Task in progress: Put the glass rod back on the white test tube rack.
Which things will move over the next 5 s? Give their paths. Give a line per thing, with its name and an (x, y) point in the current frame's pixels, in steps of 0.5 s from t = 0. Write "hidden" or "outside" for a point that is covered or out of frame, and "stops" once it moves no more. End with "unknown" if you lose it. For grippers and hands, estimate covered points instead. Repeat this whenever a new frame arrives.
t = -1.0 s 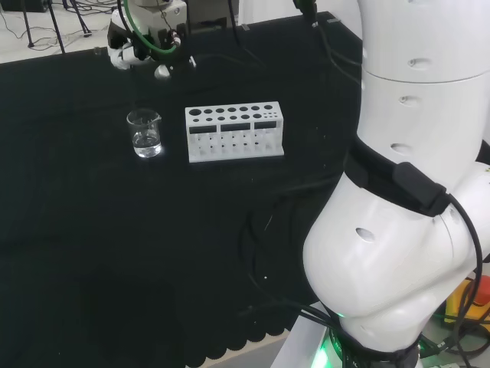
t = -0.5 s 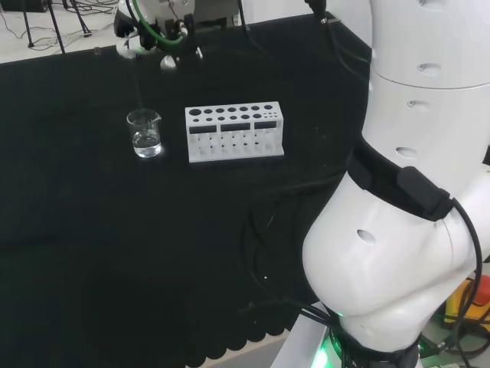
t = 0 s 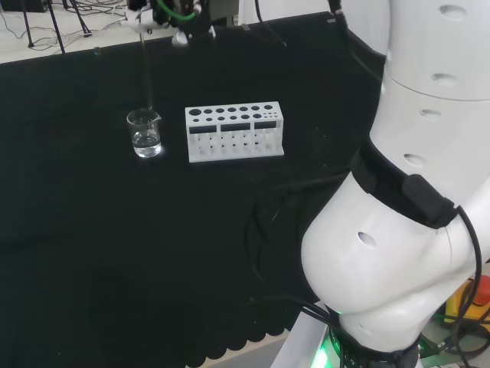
clear glass rod: (145, 64) (174, 35) (219, 30) (244, 38) (257, 48) (259, 53) (256, 58) (256, 67) (256, 72) stops
robot's hand: (136, 18) outside outside outside outside (260, 3) (258, 8) (256, 19) (256, 29) (253, 30) (253, 25)

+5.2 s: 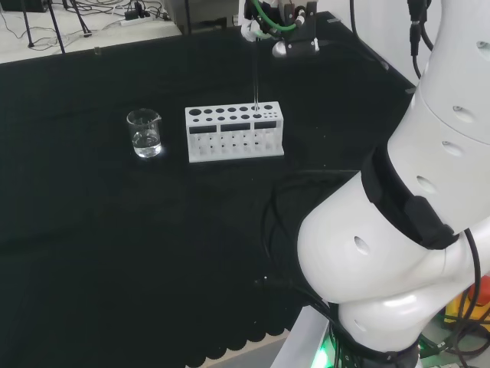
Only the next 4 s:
clear glass rod: (255, 72) (254, 81) (257, 88) (260, 94) (259, 99) (256, 102) stops
robot's hand: (255, 27) (253, 37) (258, 50) (262, 57) (266, 61) (253, 61) (260, 61) (258, 63) (261, 59)

